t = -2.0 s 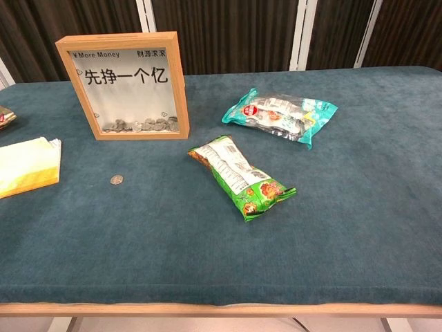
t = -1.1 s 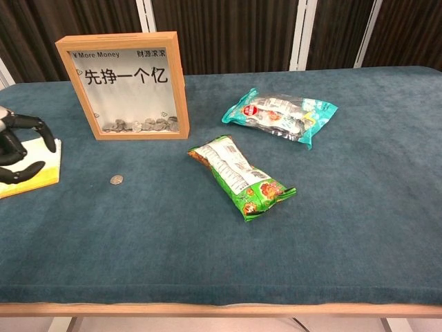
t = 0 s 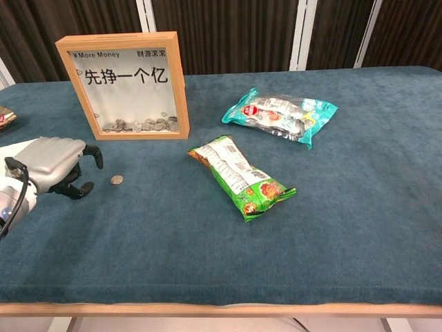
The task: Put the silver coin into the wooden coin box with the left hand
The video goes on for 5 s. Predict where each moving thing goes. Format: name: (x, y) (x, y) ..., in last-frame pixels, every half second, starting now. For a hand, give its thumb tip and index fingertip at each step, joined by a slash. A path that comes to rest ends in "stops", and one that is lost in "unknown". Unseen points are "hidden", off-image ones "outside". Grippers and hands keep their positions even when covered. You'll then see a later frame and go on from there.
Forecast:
silver coin: (117, 180) (117, 180) (117, 180) (117, 180) (117, 180) (116, 178) (113, 180) (114, 174) (108, 109) hidden (101, 13)
left robot hand: (93, 185)/(101, 167) (100, 188)/(107, 174) (108, 188)/(115, 174) (114, 187)/(120, 176) (114, 184)/(120, 177) (114, 185)/(120, 178) (115, 183)/(116, 178) (116, 179)/(118, 173) (112, 114)/(114, 107) (109, 26)/(111, 22) (104, 14)/(107, 8)

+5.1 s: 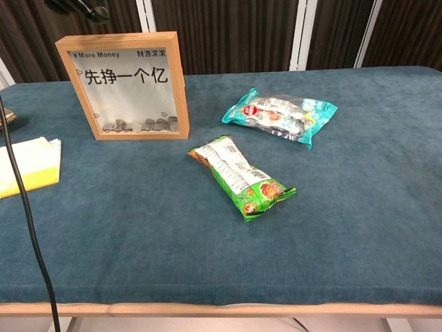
silver coin: (101, 13) (101, 21) (106, 27) (111, 28) (112, 29) (112, 30) (113, 49) (120, 123) stops
left robot hand: (102, 18)/(106, 10) (103, 26)/(106, 18) (108, 32)/(111, 23) (112, 33)/(116, 26) (113, 34)/(118, 27) (113, 35)/(119, 29) (112, 34)/(119, 33) (110, 28)/(118, 27) (106, 2)/(114, 0) outside outside

